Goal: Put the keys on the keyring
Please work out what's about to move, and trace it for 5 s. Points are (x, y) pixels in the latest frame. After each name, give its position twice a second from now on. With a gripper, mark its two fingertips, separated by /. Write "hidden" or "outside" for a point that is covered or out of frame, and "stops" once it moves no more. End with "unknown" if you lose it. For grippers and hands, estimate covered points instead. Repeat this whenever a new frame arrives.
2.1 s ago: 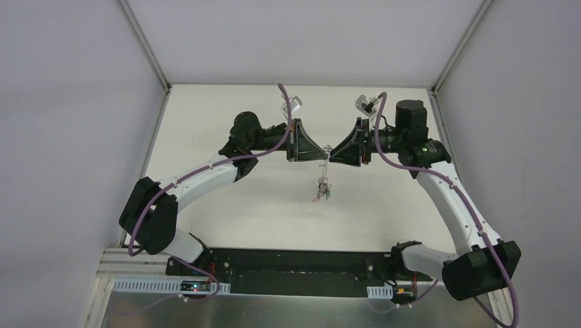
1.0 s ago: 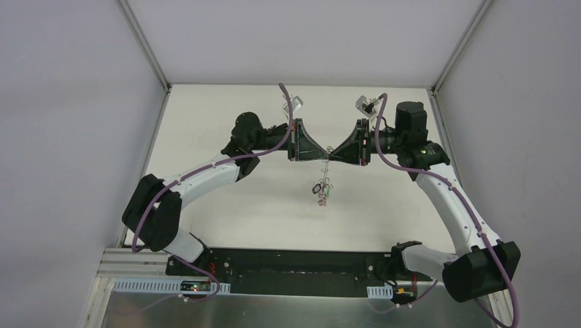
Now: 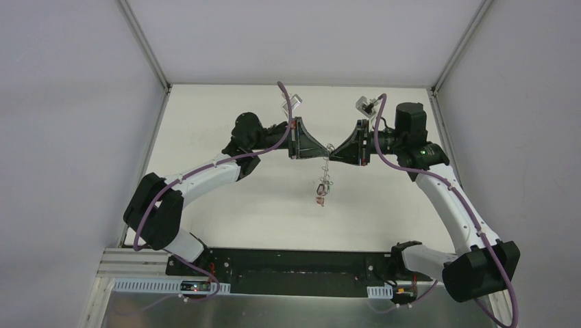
robot's left gripper: (330, 150)/(330, 151) (330, 150)/(330, 151) (324, 152)/(325, 157) (321, 157)/(321, 163) (323, 159)/(323, 164) (324, 161)/(324, 163) (324, 161)/(324, 163) (325, 161)/(325, 162) (329, 155)/(329, 156) stops

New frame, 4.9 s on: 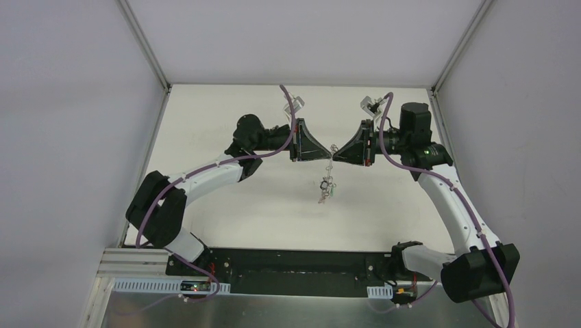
large metal keyring with tagged keys: (329, 172) (331, 176) (332, 180) (334, 181) (336, 184) (339, 184) (358, 171) (366, 173) (370, 177) (369, 181) (369, 185)
robot's left gripper: (331, 152)/(331, 153) (332, 152)/(332, 153) (324, 158)/(325, 162) (311, 156)/(315, 169) (308, 154)/(313, 170) (303, 150)/(311, 167) (314, 143)/(325, 148) (335, 131)/(348, 135) (350, 144)/(360, 149) (352, 154)/(358, 158) (349, 162)/(353, 165)
robot's right gripper: (333, 157)/(333, 157) (334, 157)/(334, 157) (333, 164)/(333, 163) (336, 164)/(336, 164) (342, 172)/(342, 172) (344, 174)/(344, 174) (365, 161)/(365, 161) (379, 164)/(379, 164) (379, 165)/(380, 165) (378, 170)/(378, 170) (378, 172)/(378, 172)

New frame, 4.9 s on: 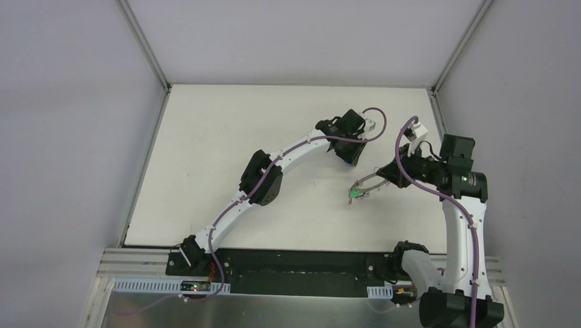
key with blue tag: hidden (326, 177) (319, 181) (318, 181) (317, 182) (317, 183) (316, 185) (313, 187) (311, 188) (309, 189) hidden
robot's left gripper: (351, 161)/(355, 164) (329, 177)/(331, 178) (307, 171)/(315, 181) (320, 171)/(327, 179) (321, 174)/(329, 183) (321, 177)/(328, 184) (320, 181)/(325, 188) (316, 184)/(321, 192) (308, 185)/(311, 195) (310, 179)/(311, 190) (313, 182)/(313, 193)

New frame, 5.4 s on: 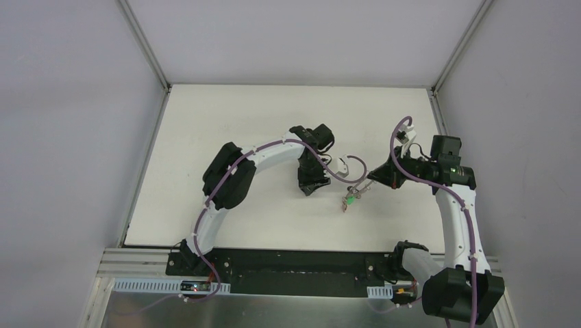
robot's left gripper: (310, 185)/(310, 195) (309, 189)/(309, 193) (308, 192)/(308, 193) (307, 198)/(307, 199) (308, 198)/(308, 201) (309, 201)/(309, 204) (311, 200)/(311, 203) (309, 201)/(309, 205) (309, 196)/(309, 201) stops

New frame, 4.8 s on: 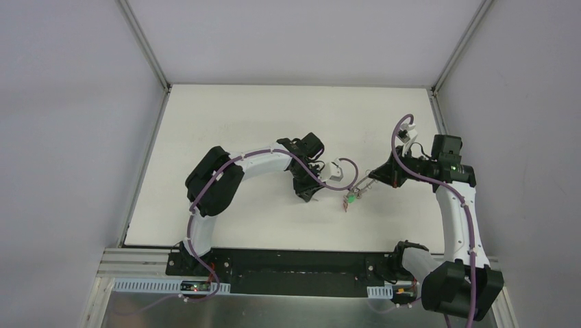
large metal keyring with tagged keys: (360, 188) (360, 187) (360, 187) (360, 187) (357, 187) (343, 186) (334, 185) (319, 187) (308, 190) (307, 188) (311, 193)
key with blue tag: (311, 198) (312, 198) (313, 197) (311, 197) (304, 193) (296, 179) (287, 167) (282, 162) (287, 171) (291, 172) (297, 180)
robot's left gripper: (310, 196)/(310, 200) (311, 196)/(311, 197) (310, 196)/(311, 197) (309, 195)/(309, 196) (304, 188)/(304, 189) (296, 175)/(297, 176) (286, 163)/(286, 164) (280, 154)/(281, 155) (288, 168)/(288, 169) (292, 167)/(293, 168) (298, 174)/(298, 175)
robot's right gripper: (370, 174)/(370, 174) (370, 174)/(370, 174) (370, 174)/(370, 174) (370, 174)/(370, 174) (365, 175)/(365, 175) (350, 171)/(350, 171) (340, 168)/(340, 168) (324, 171)/(324, 171) (314, 177)/(314, 177) stops

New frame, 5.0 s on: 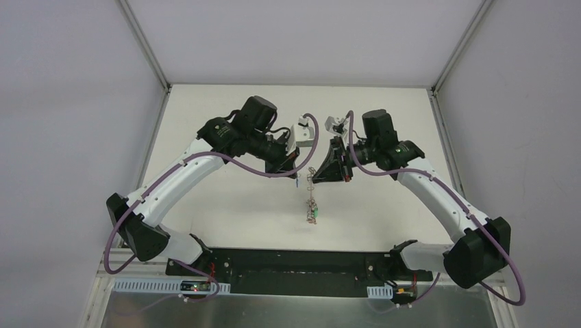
key with blue tag: (297, 180) (300, 179) (301, 183) (301, 184) (302, 187) stops
robot's left gripper: (298, 174)/(298, 175) (300, 171)/(300, 173) (304, 178)/(304, 179) (305, 181)/(305, 182) stops

